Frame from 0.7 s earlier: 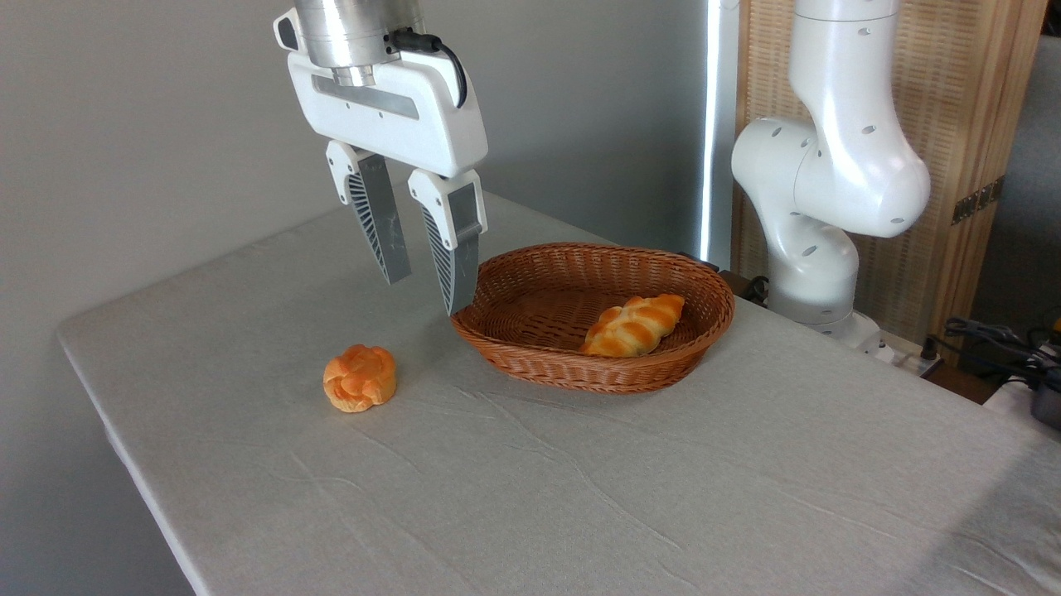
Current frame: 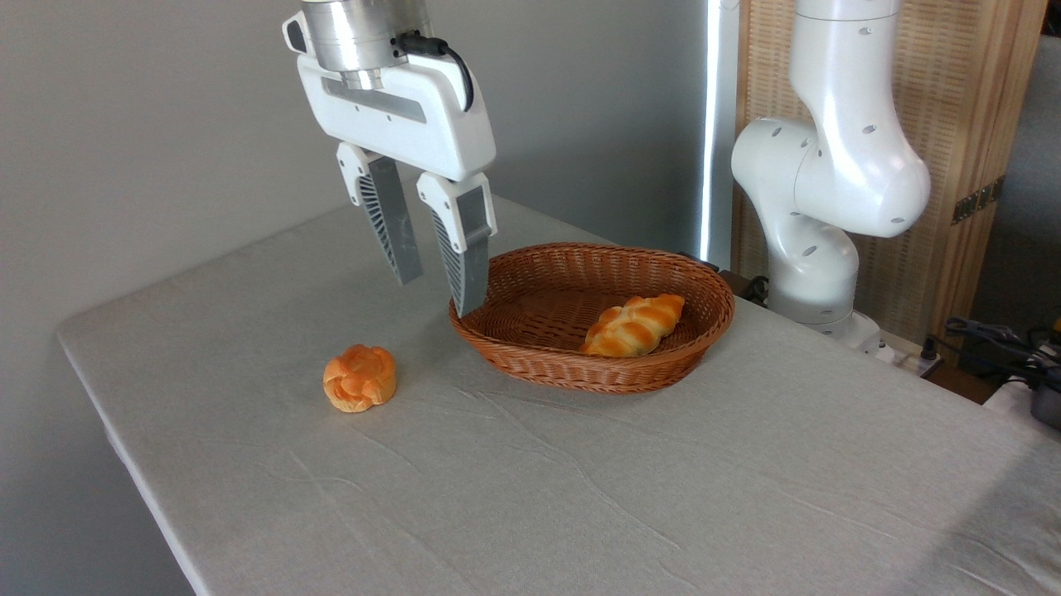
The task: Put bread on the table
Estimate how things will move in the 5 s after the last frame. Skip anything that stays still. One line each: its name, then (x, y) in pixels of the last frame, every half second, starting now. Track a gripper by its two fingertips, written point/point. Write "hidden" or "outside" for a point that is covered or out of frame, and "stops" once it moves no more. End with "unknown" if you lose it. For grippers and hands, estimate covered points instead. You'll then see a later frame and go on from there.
long braided bread: (633, 328) (633, 328) (633, 328) (633, 328) (622, 330) (574, 335) (526, 340) (476, 370) (452, 424) (440, 446) (432, 465)
robot gripper: (409, 281)/(467, 313) (512, 285)/(565, 313) (586, 299)/(634, 325) (611, 325)/(655, 350) (606, 327)/(647, 352) (562, 330)/(598, 357) (518, 333)/(548, 362) (472, 361)/(498, 392) (448, 414)/(474, 449) (437, 410)/(469, 453) (419, 367)/(461, 414)

